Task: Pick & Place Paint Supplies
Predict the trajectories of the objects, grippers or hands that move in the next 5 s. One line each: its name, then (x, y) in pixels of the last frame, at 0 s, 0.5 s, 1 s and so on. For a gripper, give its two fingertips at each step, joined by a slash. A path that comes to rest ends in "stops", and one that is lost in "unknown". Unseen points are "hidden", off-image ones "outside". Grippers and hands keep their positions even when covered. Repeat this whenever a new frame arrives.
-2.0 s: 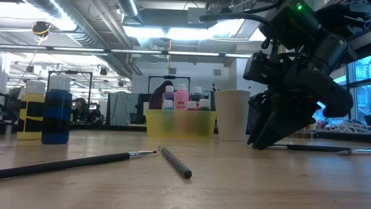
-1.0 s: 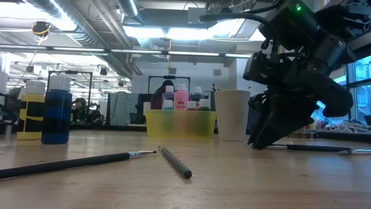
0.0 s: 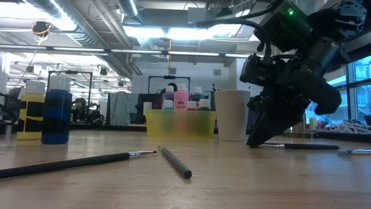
black-handled paintbrush: (295, 146) (291, 147) hidden hidden hidden (246, 26) (241, 41) (232, 61) (227, 73) (227, 89) (227, 109)
robot's left gripper: outside outside outside outside (141, 0)/outside (135, 3)/outside outside outside outside outside outside
robot's right gripper: (254, 153)/(253, 153) (246, 147)/(246, 147) (234, 97)/(234, 97) outside outside outside (234, 12)/(234, 12) (221, 37)/(221, 37) (217, 45)/(217, 45) (215, 54)/(215, 56) (229, 14)/(221, 27)

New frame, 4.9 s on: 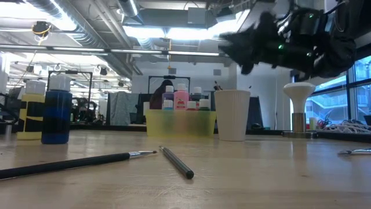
robot's left gripper: outside outside outside outside (133, 4)/outside stops
robot's right gripper: (219, 36)/(217, 46) outside outside outside outside outside outside outside outside outside outside

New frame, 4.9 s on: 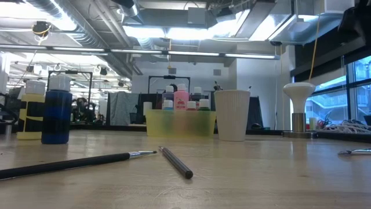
robot's left gripper: (134, 4)/outside (134, 4)/outside (135, 4)/outside (135, 4)/outside (132, 8)/(130, 2) (132, 8)/(131, 1) (133, 7)/(130, 2) (133, 9)/(128, 8) (154, 23)/(152, 28) (161, 34)/(161, 38) (165, 32)/(164, 36)
robot's right gripper: outside outside/(347, 16) outside outside outside outside outside outside outside outside outside

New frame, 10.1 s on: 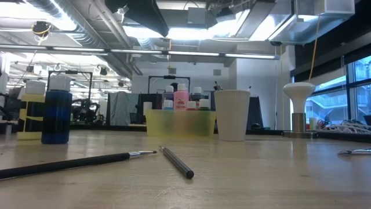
pink paint bottle with black tape: hidden hidden hidden (224, 51) (215, 58) (208, 70) (206, 84) (203, 97) (200, 107) (198, 113) (197, 118)
robot's left gripper: (168, 31)/(168, 34) (155, 37)/(152, 39) (137, 28)/(131, 29) (117, 36)/(106, 37) (128, 2)/outside outside outside (135, 0)/outside (134, 24)/(127, 19) (136, 21)/(129, 15) (135, 20)/(128, 14)
robot's right gripper: outside outside (283, 23)/(290, 33) (225, 32)/(231, 37) (215, 54)/(220, 56) (211, 66)/(213, 66) (207, 77)/(209, 78) (200, 87)/(202, 88) (199, 96)/(201, 97) (196, 104)/(199, 105) (197, 109)/(200, 110)

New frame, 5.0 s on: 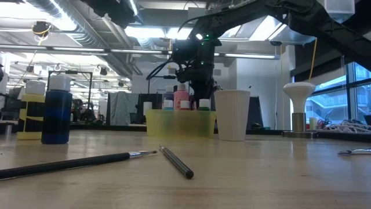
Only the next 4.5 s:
robot's left gripper: (135, 20)/(128, 14) (134, 20)/(127, 14) (134, 21)/(127, 14) (135, 31)/(128, 24) (137, 23)/(131, 13) (127, 3)/outside (92, 14)/outside (86, 15)/(72, 3) (77, 2)/outside (96, 1)/outside
robot's right gripper: (197, 109)/(200, 110) (197, 109)/(201, 110) (195, 84)/(198, 86) (210, 2)/(205, 22) outside outside outside outside outside outside

